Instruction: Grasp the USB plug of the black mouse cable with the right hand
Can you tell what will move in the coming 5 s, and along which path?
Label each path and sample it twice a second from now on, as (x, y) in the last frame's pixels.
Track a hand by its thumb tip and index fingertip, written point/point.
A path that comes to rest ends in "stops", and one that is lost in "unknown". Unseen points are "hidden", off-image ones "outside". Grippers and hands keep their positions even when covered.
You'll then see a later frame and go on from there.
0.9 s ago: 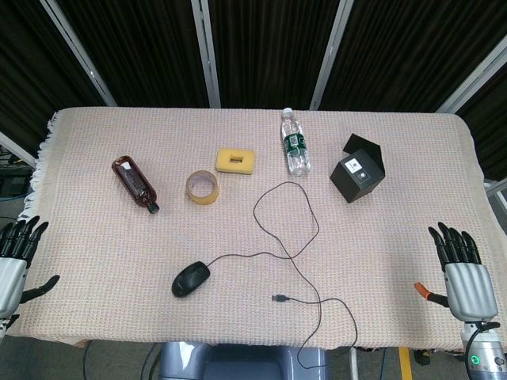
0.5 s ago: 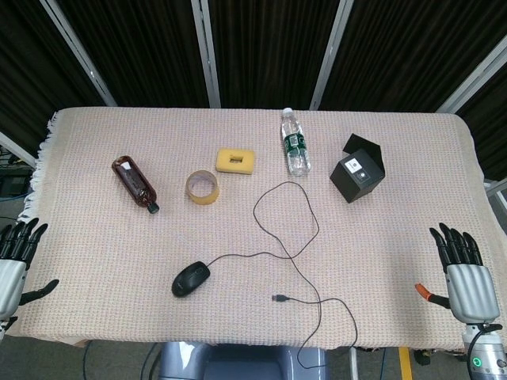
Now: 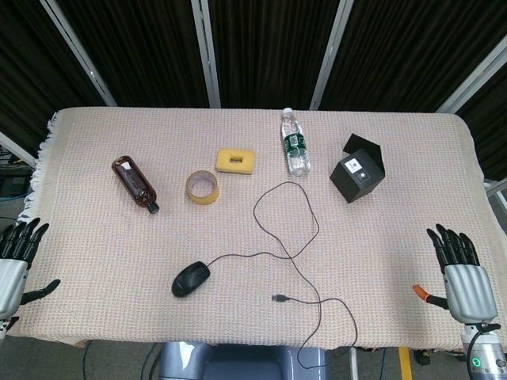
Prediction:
black USB plug: (280, 298) (280, 298) (280, 298) (280, 298) (280, 298) (280, 298) (280, 298) (280, 297) (277, 284) (277, 271) (279, 264)
right robot hand: (414, 287)/(428, 230) (377, 296)/(375, 246) (322, 309)/(317, 285) (292, 312)/(288, 292) (283, 307)/(281, 290) (282, 305)/(282, 291) (281, 304)/(282, 292) (280, 301)/(282, 293) (277, 288)/(280, 280) (277, 276)/(280, 268) (279, 268)/(283, 260)

